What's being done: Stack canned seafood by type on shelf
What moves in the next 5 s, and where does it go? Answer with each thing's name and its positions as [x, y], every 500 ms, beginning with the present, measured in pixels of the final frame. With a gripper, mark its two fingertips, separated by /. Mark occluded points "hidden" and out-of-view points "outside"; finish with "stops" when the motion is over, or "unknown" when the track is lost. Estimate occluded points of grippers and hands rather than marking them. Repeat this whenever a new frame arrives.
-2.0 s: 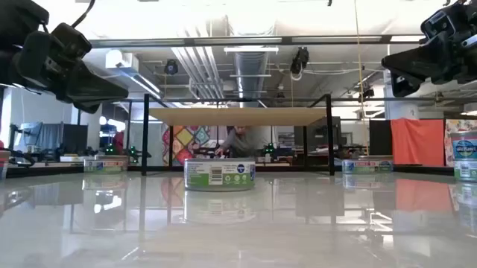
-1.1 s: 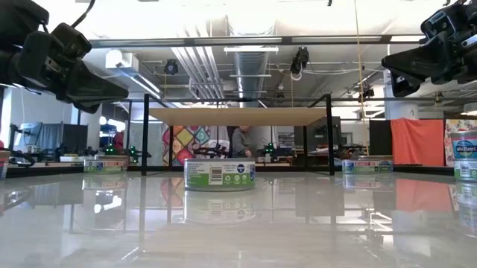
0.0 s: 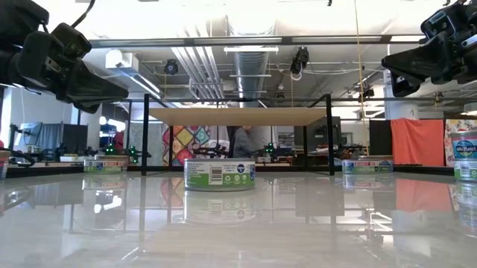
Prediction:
robot's left gripper: [127, 95]/[127, 95] [127, 95]/[127, 95] [128, 94]/[128, 94] [137, 59]/[137, 59] [147, 69]/[147, 69] [160, 89]/[160, 89] [194, 91]/[196, 87] [199, 103]/[203, 96] [210, 139]/[216, 135] [202, 127]/[199, 109] [161, 151]/[154, 144]
robot's right gripper: [382, 74]/[382, 75] [382, 75]/[382, 75] [382, 74]/[382, 75] [382, 74]/[382, 75] [376, 48]/[376, 48] [369, 49]/[369, 49] [361, 58]/[361, 58] [359, 68]/[356, 73] [363, 78]/[353, 93] [337, 101]/[328, 116] [293, 150]/[290, 153]

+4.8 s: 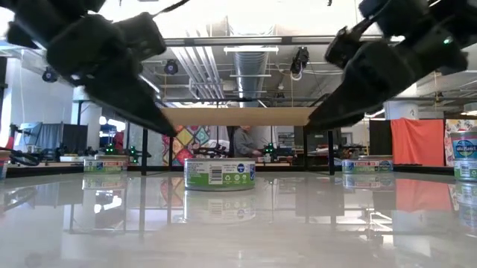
green Bumble Bee tuna can: [220, 174] [217, 174] [215, 174] [213, 174] [207, 173] [205, 173] [218, 173] [232, 173] [232, 173] [238, 173] [238, 173]
robot's left gripper: [174, 136]/[167, 127] [176, 172]/[170, 177] [197, 178]/[199, 194] [192, 183]/[194, 197] [193, 178]/[194, 191] [186, 172]/[184, 186] [189, 168]/[189, 181] [187, 163]/[195, 176] [192, 167]/[200, 177] [181, 154]/[191, 165] [200, 166]/[200, 176]
robot's right gripper: [309, 125]/[304, 134] [278, 175]/[278, 171] [243, 187]/[249, 180] [269, 165]/[269, 160] [251, 169]/[260, 160] [243, 143]/[253, 140] [232, 159]/[245, 149] [250, 142]/[256, 132] [276, 176]/[283, 160] [276, 164]/[278, 153] [291, 172]/[290, 159]

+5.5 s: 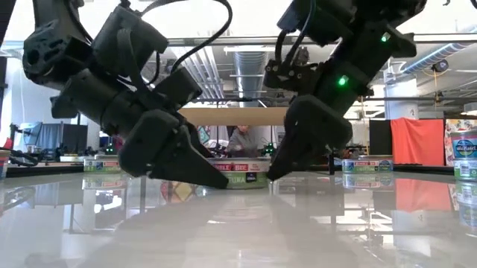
green Bumble Bee tuna can: [237, 173] [242, 174] [247, 174] [247, 174] [247, 174] [248, 174] [251, 172] [240, 133] [216, 82] [207, 71] [208, 84]
robot's left gripper: [226, 173]/[226, 185] [236, 175]/[238, 188] [236, 176]/[235, 189] [235, 176]/[236, 188] [236, 175]/[237, 188] [242, 176]/[246, 189] [248, 172]/[253, 182] [242, 144]/[247, 143] [210, 82]/[215, 72] [201, 71]/[203, 68] [206, 94]/[206, 92]
robot's right gripper: [271, 178]/[275, 164] [273, 183]/[275, 167] [285, 187]/[283, 175] [294, 192]/[293, 183] [296, 178]/[294, 164] [275, 170]/[277, 156] [272, 175]/[276, 160] [286, 150]/[290, 140] [283, 127]/[289, 121] [284, 124]/[289, 120] [286, 121]/[292, 121]

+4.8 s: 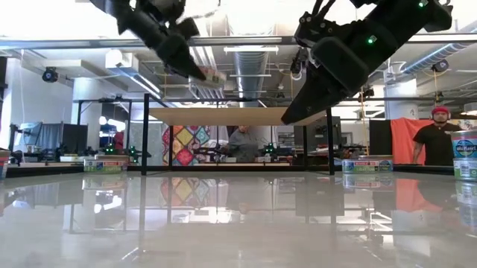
green Bumble Bee tuna can: [207, 77] [210, 94] [209, 103] [204, 105] stops
robot's left gripper: [206, 84]/[205, 80] [207, 105]/[205, 102] [201, 109]/[198, 105] [197, 108]/[195, 107] [196, 111]/[196, 110] [196, 111]/[196, 109] [191, 99]/[191, 95] [190, 89]/[194, 82] stops
robot's right gripper: [284, 122]/[291, 121] [286, 121]/[292, 120] [279, 108]/[285, 109] [232, 62]/[244, 64] [206, 76]/[216, 80] [199, 100]/[203, 102] [203, 104]/[205, 105] [205, 73]/[210, 75] [227, 45]/[230, 50] [266, 42]/[266, 46] [270, 44]/[270, 46]

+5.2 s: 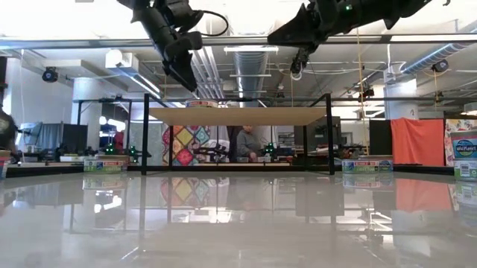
green Bumble Bee tuna can: [203, 106] [203, 106] [202, 107] [199, 108] [194, 110] stops
robot's left gripper: [193, 91]/[195, 88] [200, 86]/[200, 86] [207, 88]/[207, 88] [204, 103]/[204, 103] [196, 105]/[196, 105] [201, 94]/[201, 94] [183, 45]/[183, 45] [135, 59]/[135, 59] [116, 39]/[116, 39] [109, 68]/[109, 68] [114, 111]/[114, 111]
robot's right gripper: [267, 41]/[267, 42] [262, 57]/[263, 58] [266, 72]/[267, 73] [267, 73]/[267, 74] [267, 73]/[267, 74] [267, 74]/[268, 75] [267, 74]/[268, 75] [267, 73]/[267, 74] [264, 87]/[264, 88] [252, 90]/[253, 90] [253, 85]/[253, 86]

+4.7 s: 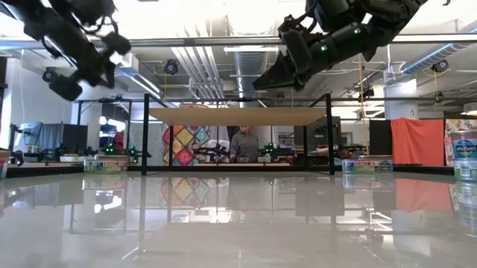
green Bumble Bee tuna can: [104, 166] [104, 166] [104, 166] [96, 167] [89, 167] [88, 167] [88, 167] [100, 168] [122, 169] [145, 170] [149, 170]
robot's left gripper: [113, 88]/[113, 88] [117, 123]/[117, 123] [111, 146]/[111, 146] [107, 162]/[107, 162] [87, 156]/[87, 156] [94, 146]/[94, 146] [88, 154]/[88, 154] [97, 165]/[97, 165] [124, 163]/[124, 163] [168, 128]/[168, 128] [133, 132]/[133, 132]
robot's right gripper: [253, 86]/[253, 87] [252, 85]/[253, 86] [253, 85]/[253, 86] [256, 79]/[255, 82] [266, 57]/[265, 60] [289, 29]/[287, 34] [303, 46]/[301, 52] [304, 44]/[302, 50] [298, 48]/[296, 52] [301, 49]/[299, 53] [293, 101]/[291, 103]

